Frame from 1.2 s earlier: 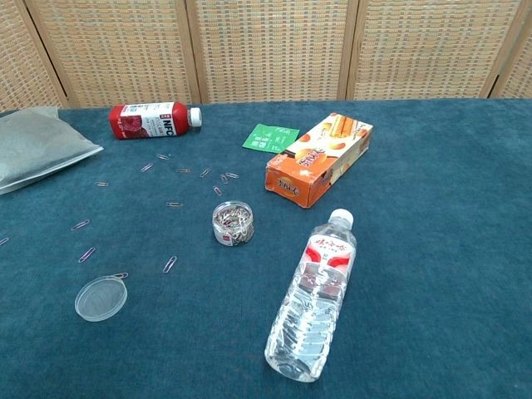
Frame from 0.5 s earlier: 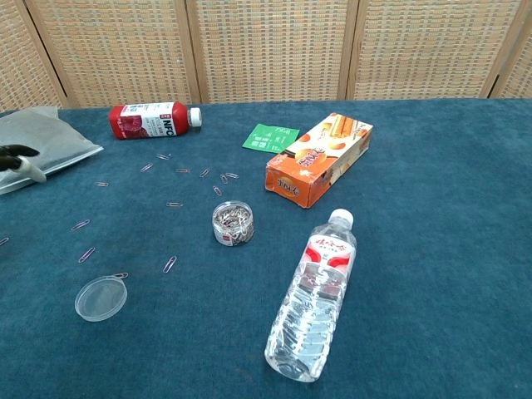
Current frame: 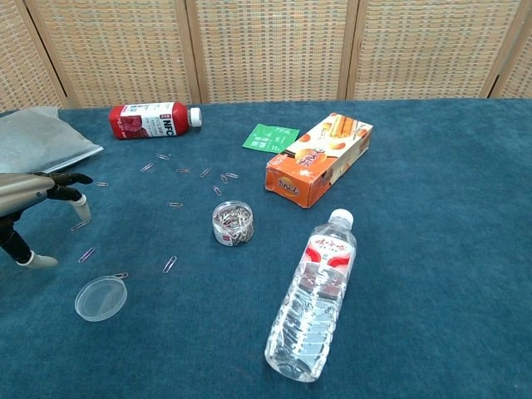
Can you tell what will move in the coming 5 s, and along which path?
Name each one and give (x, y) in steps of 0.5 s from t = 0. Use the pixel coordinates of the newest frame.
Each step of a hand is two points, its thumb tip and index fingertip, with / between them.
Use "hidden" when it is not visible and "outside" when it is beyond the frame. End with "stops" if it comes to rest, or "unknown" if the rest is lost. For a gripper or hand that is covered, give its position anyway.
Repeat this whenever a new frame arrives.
purple paper clip: (87, 254) (87, 254) (87, 254) (87, 255) (86, 257) (84, 250) (99, 229) (150, 202) (203, 197) (226, 210) (230, 218)
robot hand: (56, 263)/(87, 220) (70, 267)/(92, 238) (75, 267)/(95, 243) (78, 267)/(95, 245) (80, 267)/(95, 249) (78, 259)/(91, 243) (93, 237)/(106, 222) (145, 210)/(157, 195) (199, 205)/(209, 191) (218, 212)/(237, 180) (157, 198)/(184, 133)

